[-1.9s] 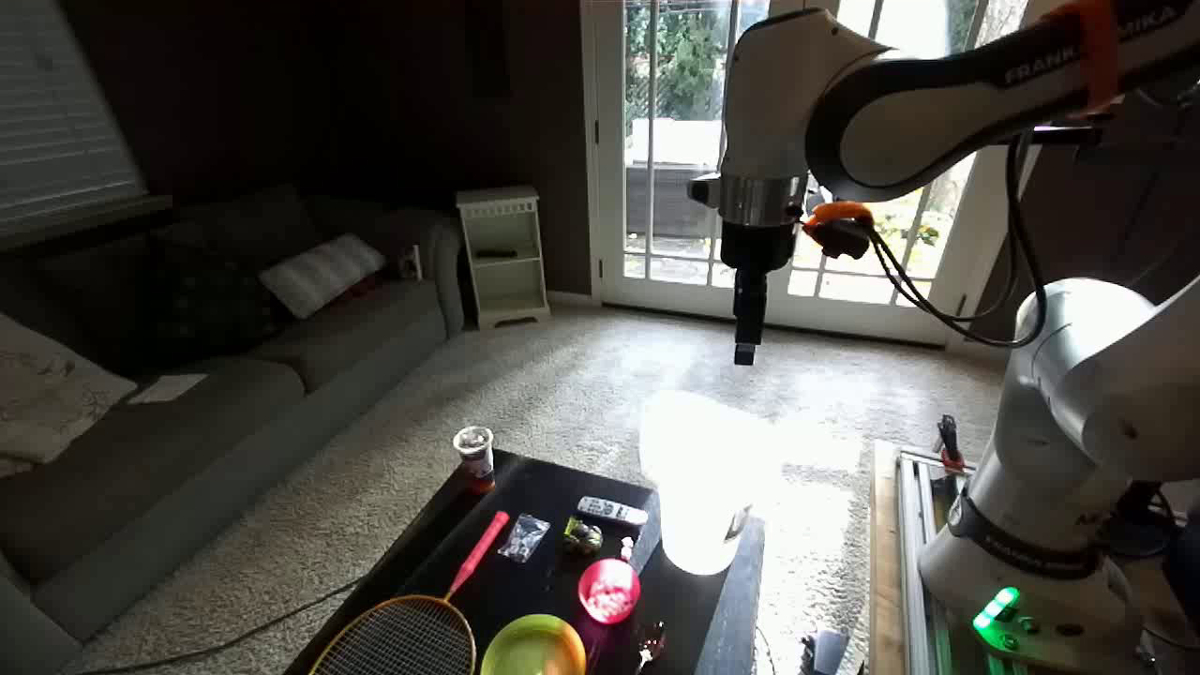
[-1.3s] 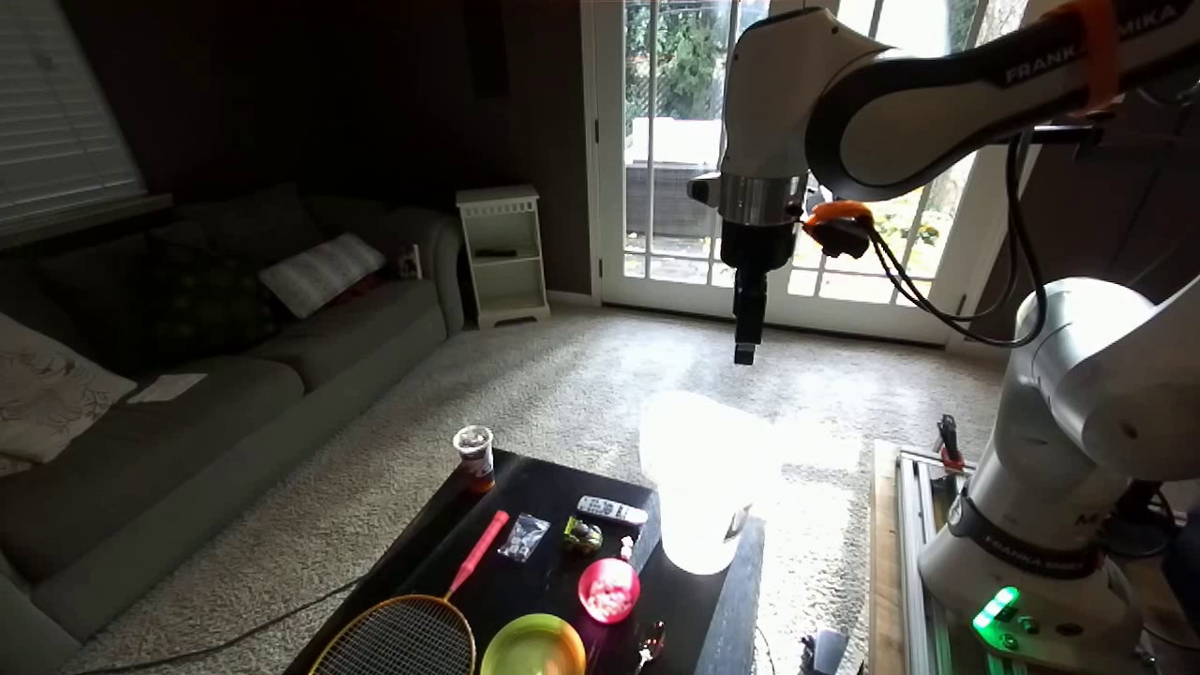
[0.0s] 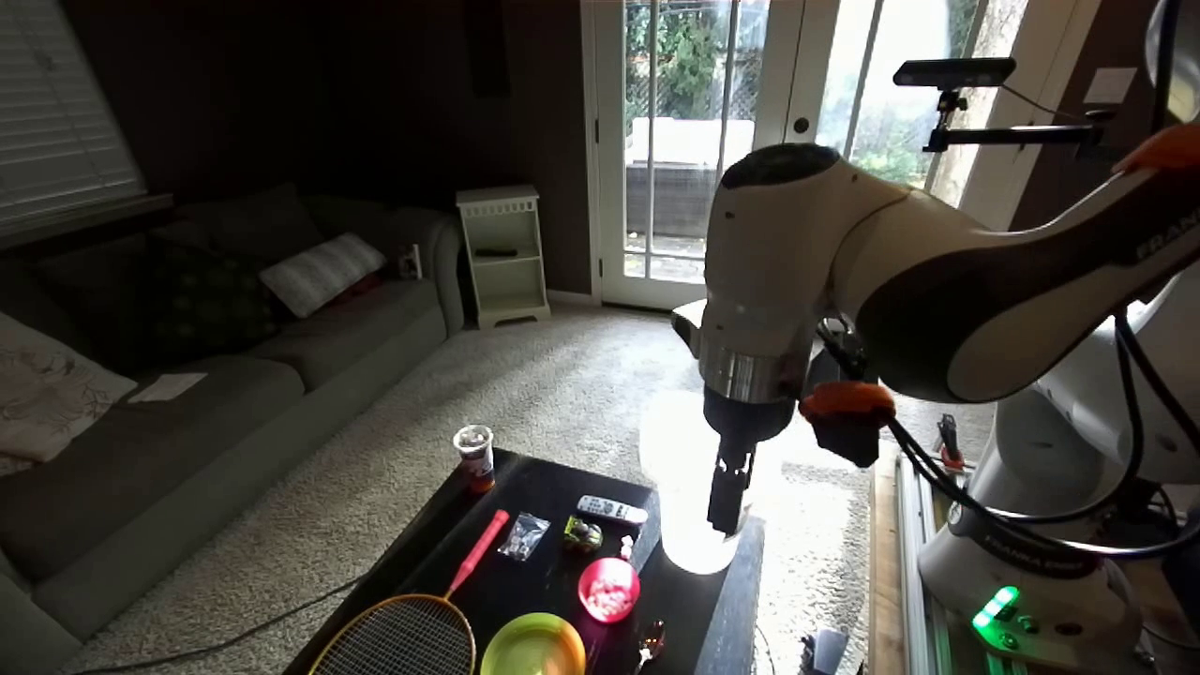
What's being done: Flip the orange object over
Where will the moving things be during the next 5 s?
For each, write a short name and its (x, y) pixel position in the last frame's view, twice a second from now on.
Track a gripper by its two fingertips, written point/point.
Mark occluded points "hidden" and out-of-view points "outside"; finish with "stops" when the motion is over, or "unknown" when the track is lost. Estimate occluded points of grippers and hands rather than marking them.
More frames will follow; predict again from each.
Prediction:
gripper: (736, 459)/(721, 521) (737, 548)/(695, 605) (734, 559)/(690, 615) (748, 571)/(702, 626) outside outside outside outside outside outside outside

